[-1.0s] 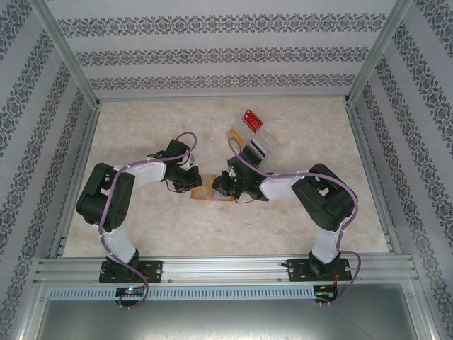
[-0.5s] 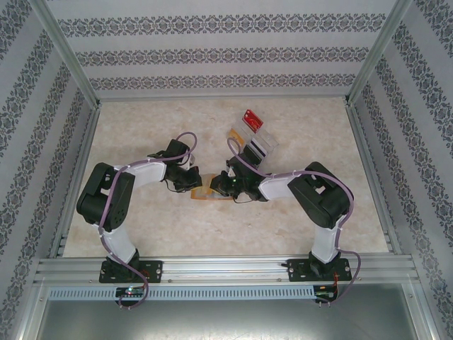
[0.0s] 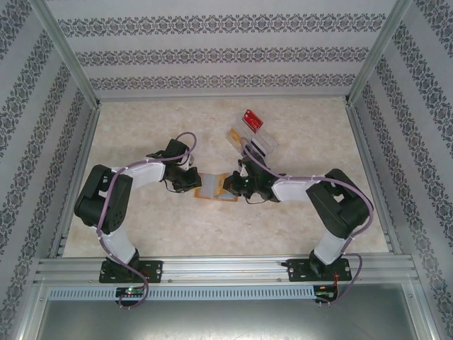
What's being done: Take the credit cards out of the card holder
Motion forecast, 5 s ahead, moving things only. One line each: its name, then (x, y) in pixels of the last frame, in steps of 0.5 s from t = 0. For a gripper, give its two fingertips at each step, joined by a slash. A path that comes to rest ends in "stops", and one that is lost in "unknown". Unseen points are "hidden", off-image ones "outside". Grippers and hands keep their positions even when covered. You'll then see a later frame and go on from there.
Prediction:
yellow credit card: (222, 184) (231, 163) (235, 143) (236, 138) stops
robot's left gripper: (199, 187)/(201, 186) (176, 170)/(192, 164) (156, 179)/(178, 171) (150, 181)/(174, 174) (150, 181)/(174, 174) (150, 181)/(174, 174) (150, 181)/(174, 175) (157, 184)/(178, 178) (188, 187)/(199, 185) (205, 189)/(209, 188) (206, 193)/(208, 192)
robot's right gripper: (223, 187)/(223, 187) (238, 172)/(238, 172) (238, 146)/(238, 146) (236, 135)/(236, 135) (239, 137)/(239, 137) (242, 138)/(242, 138) (239, 137)/(244, 134) (241, 158)/(252, 157) (233, 185)/(242, 187) (232, 189)/(239, 191) (227, 185)/(233, 187)

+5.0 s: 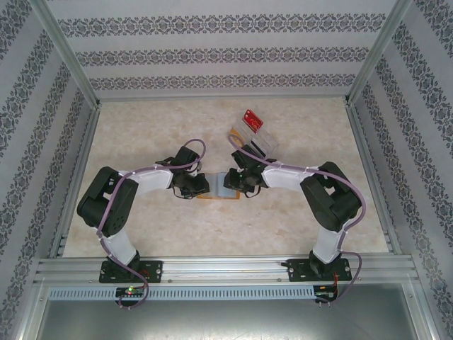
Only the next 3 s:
robot's left gripper: (206, 193)/(208, 192) (198, 187)/(209, 184) (144, 165)/(168, 156) (113, 180)/(138, 170) (122, 169)/(147, 166) (132, 165)/(155, 164) (133, 159)/(157, 159)
robot's right gripper: (227, 185)/(233, 187) (225, 178)/(236, 180) (279, 143)/(304, 151) (312, 161)/(338, 169) (298, 158)/(324, 161) (295, 155)/(320, 155) (296, 154)/(321, 156)

